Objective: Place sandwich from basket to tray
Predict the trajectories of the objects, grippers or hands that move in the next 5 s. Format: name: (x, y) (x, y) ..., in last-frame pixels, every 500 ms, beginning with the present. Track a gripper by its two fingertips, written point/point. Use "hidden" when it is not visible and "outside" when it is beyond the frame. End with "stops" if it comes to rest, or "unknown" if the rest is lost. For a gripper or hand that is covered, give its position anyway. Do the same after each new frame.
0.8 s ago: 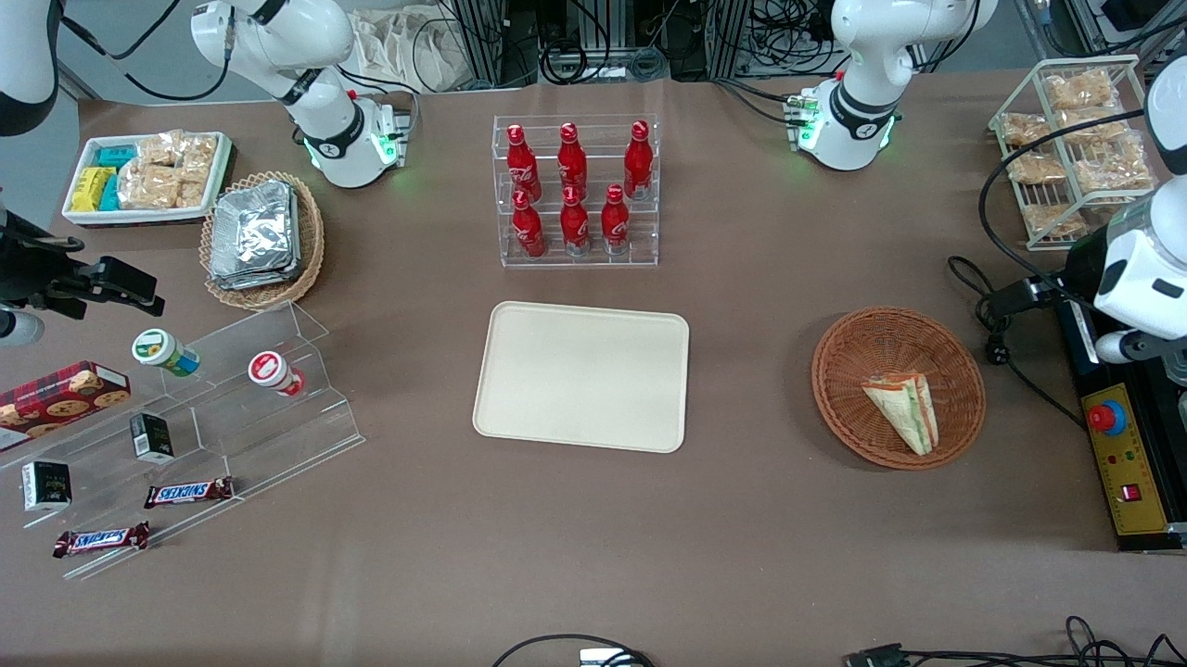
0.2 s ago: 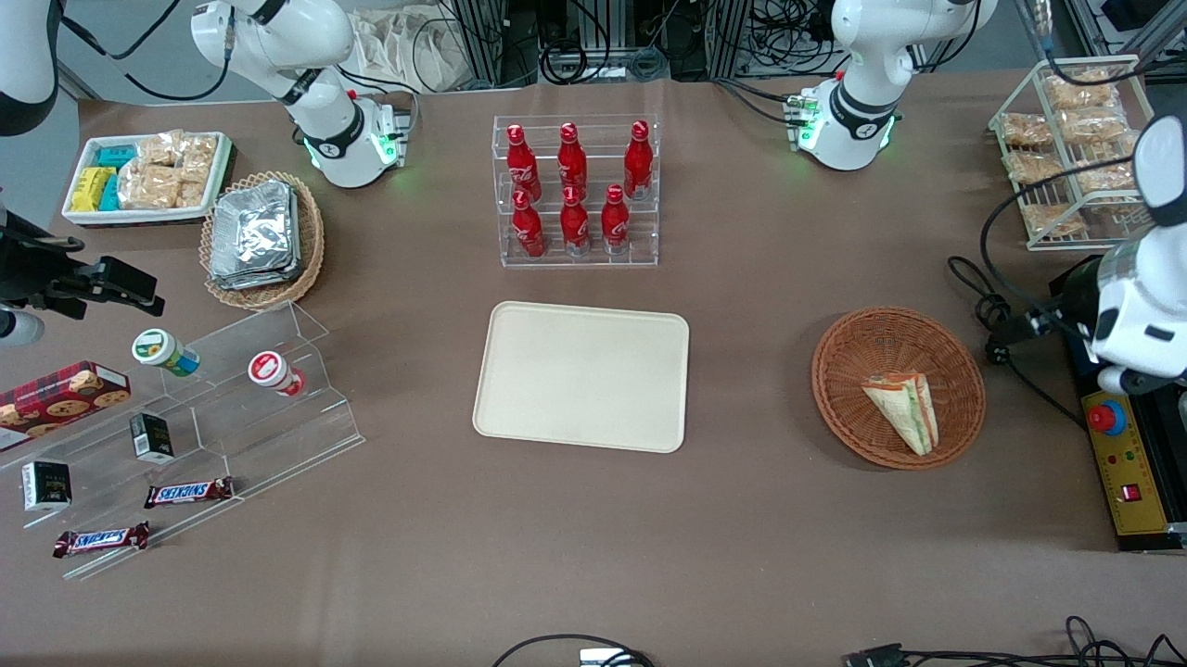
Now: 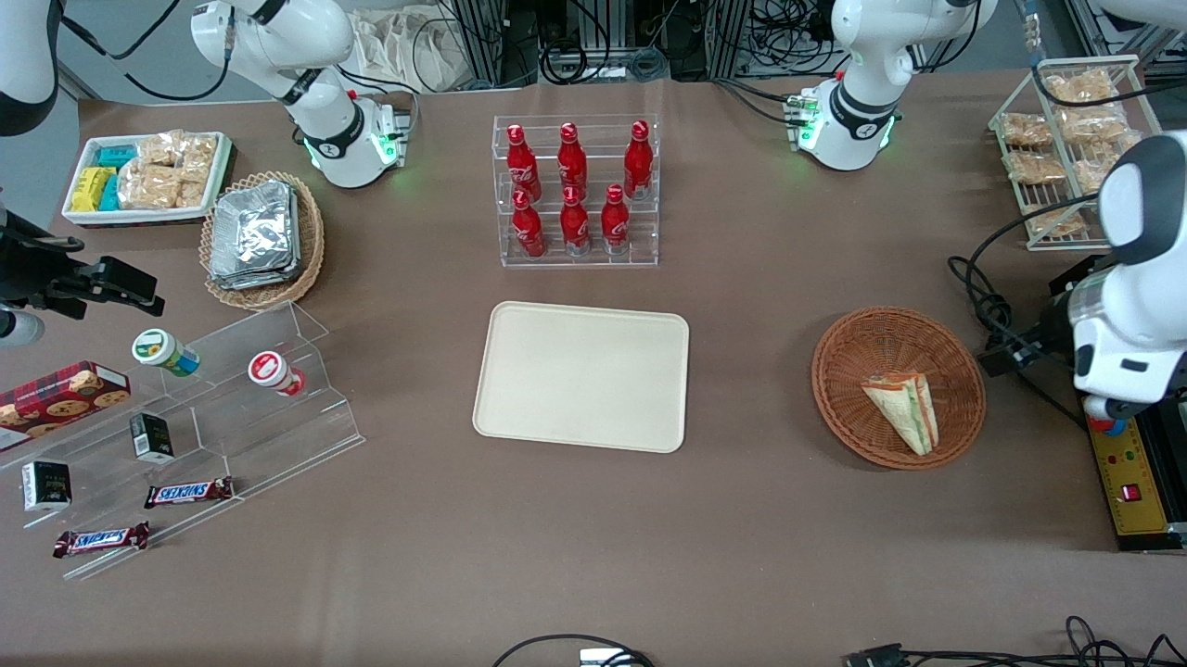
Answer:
wrapped triangular sandwich: (903, 408) (903, 408) (903, 408) (903, 408) (905, 411) (912, 407) (923, 396) (792, 428) (705, 450) hidden hidden
gripper: (984, 360)/(1039, 326) (950, 383)/(988, 348) (924, 397)/(955, 360) (897, 415)/(926, 379) (891, 412)/(911, 390) (930, 400)/(942, 389) (936, 377)/(948, 373) (757, 407)/(769, 407) (671, 411)/(681, 411) (648, 391)/(657, 391) (642, 392)/(664, 389)

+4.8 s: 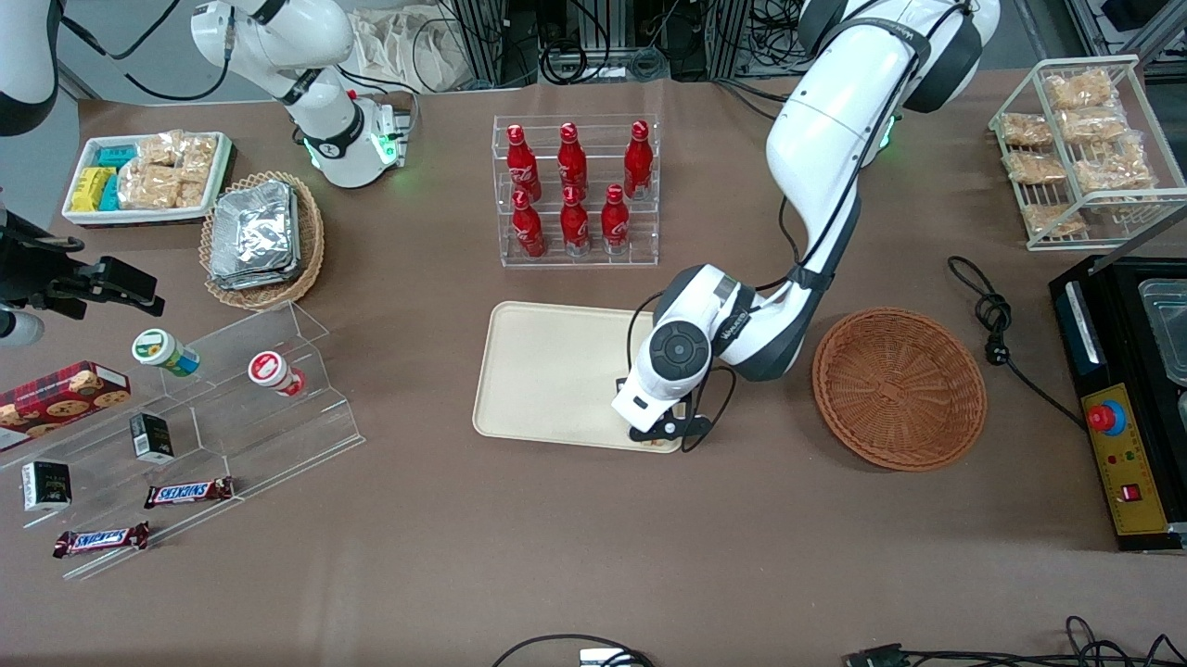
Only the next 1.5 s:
gripper: (647, 391)/(658, 390) (630, 392)/(675, 385) (678, 358)/(737, 349) (848, 337)/(911, 329)

